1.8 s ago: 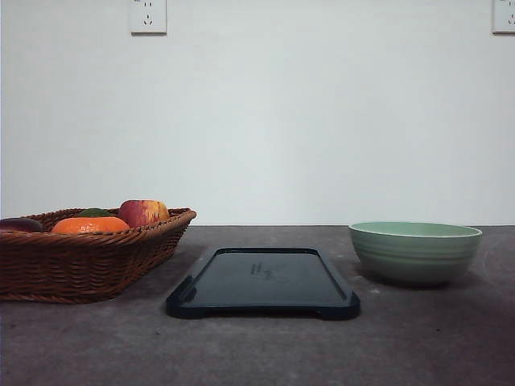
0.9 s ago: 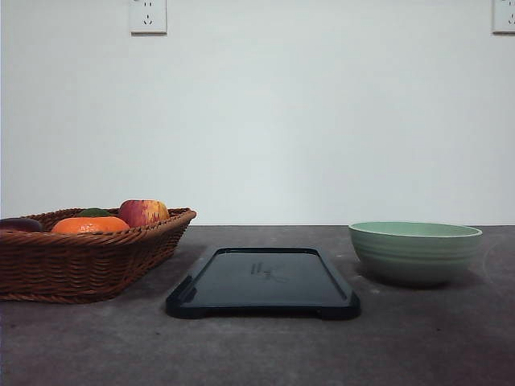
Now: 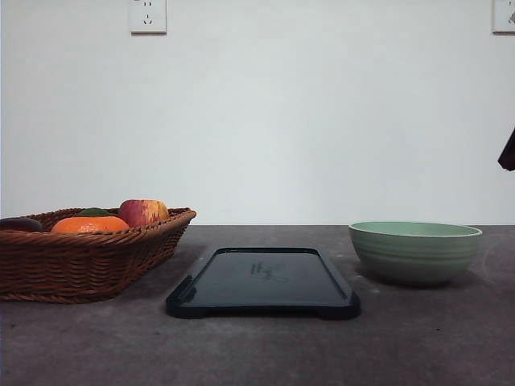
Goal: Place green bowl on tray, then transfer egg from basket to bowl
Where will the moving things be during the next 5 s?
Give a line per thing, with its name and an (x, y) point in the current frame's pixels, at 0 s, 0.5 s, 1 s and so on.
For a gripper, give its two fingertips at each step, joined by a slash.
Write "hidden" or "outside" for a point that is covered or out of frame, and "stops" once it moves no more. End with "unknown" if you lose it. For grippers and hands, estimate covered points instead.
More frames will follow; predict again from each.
green bowl: (415, 253) (415, 253) (415, 253) (415, 253) (418, 252) (405, 220) (351, 172) (291, 209) (261, 236) (260, 245) (259, 246)
robot's right gripper: (498, 167)/(499, 167) (485, 164)/outside (484, 145)/outside (458, 200)/(491, 206) (474, 252)/(483, 254) (463, 233)/(463, 233) (394, 147)/(394, 147) (316, 177)/(316, 177) (306, 225)/(306, 225) (295, 238)/(315, 241) (295, 140)/(314, 144)

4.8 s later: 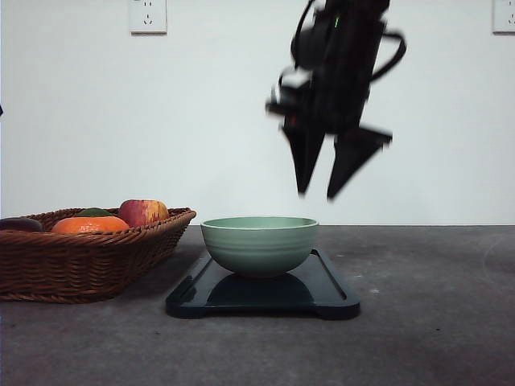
robot's left gripper: outside outside outside (11, 94)/(56, 74) (50, 165)/(90, 158) (67, 224)/(105, 220) (77, 248)/(113, 245) (77, 253)/(113, 251) (88, 254)/(100, 253) (86, 230)/(104, 228) (132, 154)/(149, 151)
robot's right gripper: (301, 200)/(321, 203) (312, 138)/(332, 142) (429, 168)/(453, 171) (443, 143)/(467, 146) (443, 143)/(468, 147) (441, 141)/(467, 146) (435, 135)/(460, 140) stops

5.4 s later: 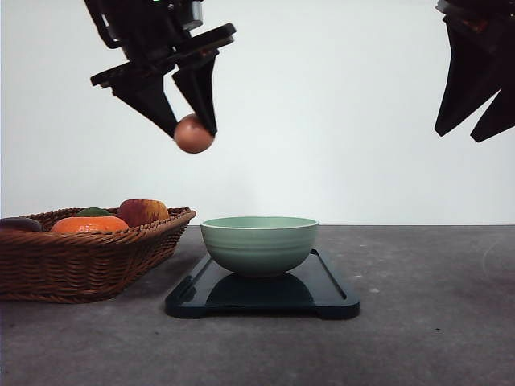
brown egg: (194, 133) (224, 169) (244, 202) (250, 230) (250, 238) hidden hidden hidden hidden hidden hidden
robot's left gripper: (194, 140)/(211, 135) (231, 160)/(248, 156) (241, 218)/(258, 216) (253, 241)/(270, 240) (249, 251)/(271, 249) (246, 238)/(275, 235) (224, 123)/(252, 112) (104, 136)/(136, 124) (75, 133)/(77, 131) (76, 127)/(78, 126) outside
robot's right gripper: (435, 135)/(461, 140) (435, 135)/(461, 140) (435, 135)/(461, 140) (435, 135)/(461, 140) (435, 135)/(461, 140) (440, 140)/(466, 146) (441, 141)/(467, 146) (441, 141)/(467, 146) (450, 147)/(452, 148) stops

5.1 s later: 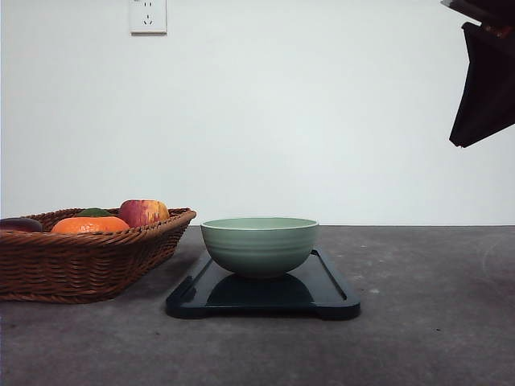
robot's right gripper: (446, 145)/(449, 146) (446, 145)/(449, 146) (446, 145)/(448, 145) (481, 132)/(483, 132) outside outside stops

